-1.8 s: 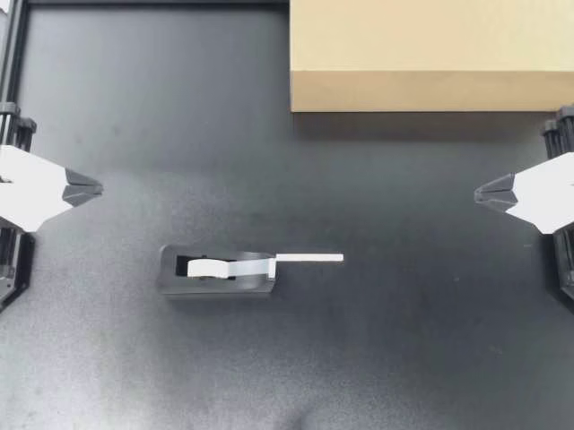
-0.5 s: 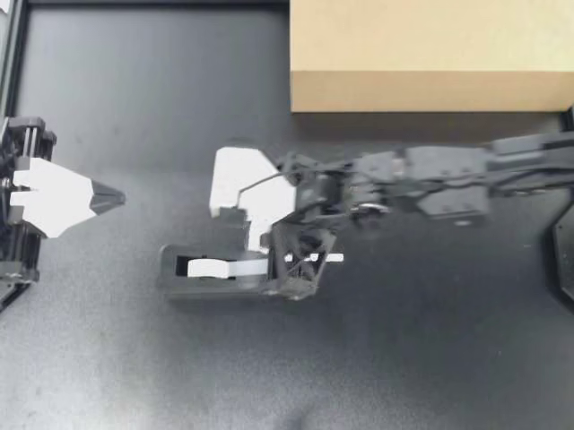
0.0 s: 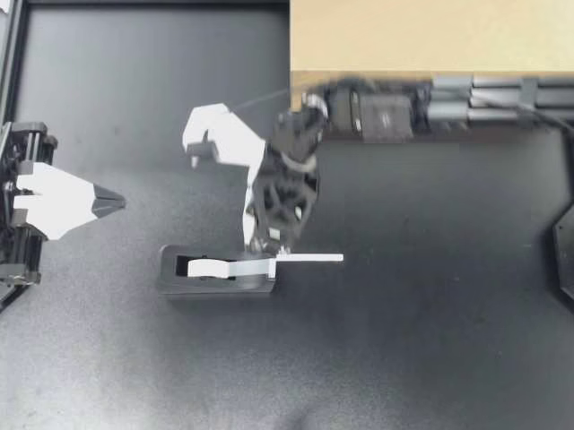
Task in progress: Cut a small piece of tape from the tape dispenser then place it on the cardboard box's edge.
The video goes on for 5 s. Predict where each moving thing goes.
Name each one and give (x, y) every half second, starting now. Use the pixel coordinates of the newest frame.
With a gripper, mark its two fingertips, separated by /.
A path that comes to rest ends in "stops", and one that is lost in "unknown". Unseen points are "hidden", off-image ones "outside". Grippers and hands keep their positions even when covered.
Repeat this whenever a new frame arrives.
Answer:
small piece of translucent tape: (254, 267) (254, 267) (254, 267) (254, 267) (254, 266) (255, 266) (280, 268) (289, 269) (293, 270) (295, 254) (287, 213)
robot's left gripper: (110, 201)/(110, 201) (115, 204)/(115, 204) (118, 205)/(118, 205) (118, 206)/(118, 206) (118, 206)/(118, 206) (118, 207)/(118, 207) (118, 207)/(118, 207) (118, 207)/(118, 207) (118, 207)/(118, 207) (124, 209)/(124, 209) (179, 206)/(179, 206)
robot's right gripper: (250, 247)/(251, 246) (244, 260)/(250, 237) (247, 264)/(253, 244) (248, 274)/(253, 256) (250, 268)/(251, 265) (247, 264)/(248, 261) (274, 267)/(275, 264) (284, 268)/(285, 265) (283, 265)/(284, 263) (292, 255)/(293, 252) (291, 207)/(291, 204)

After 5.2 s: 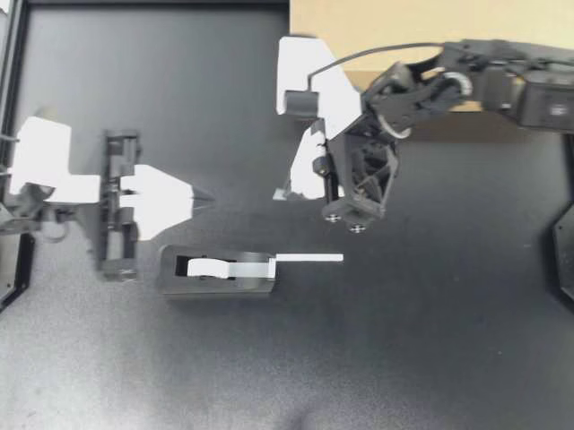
small piece of translucent tape: (283, 193) (283, 192) (279, 188) (278, 188) (279, 189) (280, 190) (283, 154) (289, 93) (292, 59) stops
robot's left gripper: (201, 202)/(201, 203) (237, 177)/(239, 219) (256, 176)/(258, 215) (259, 183)/(261, 208) (261, 195)/(261, 196) (260, 194)/(260, 195) (260, 194)/(260, 195) (262, 98)/(262, 98) (270, 64)/(270, 64) stops
robot's right gripper: (290, 191)/(290, 188) (294, 190)/(293, 187) (288, 185)/(288, 182) (288, 186)/(287, 183) (287, 188)/(287, 185) (286, 192)/(286, 179) (294, 195)/(296, 154) (338, 117)/(346, 87) (335, 69)/(335, 69) (312, 63)/(312, 63) (307, 61)/(307, 61)

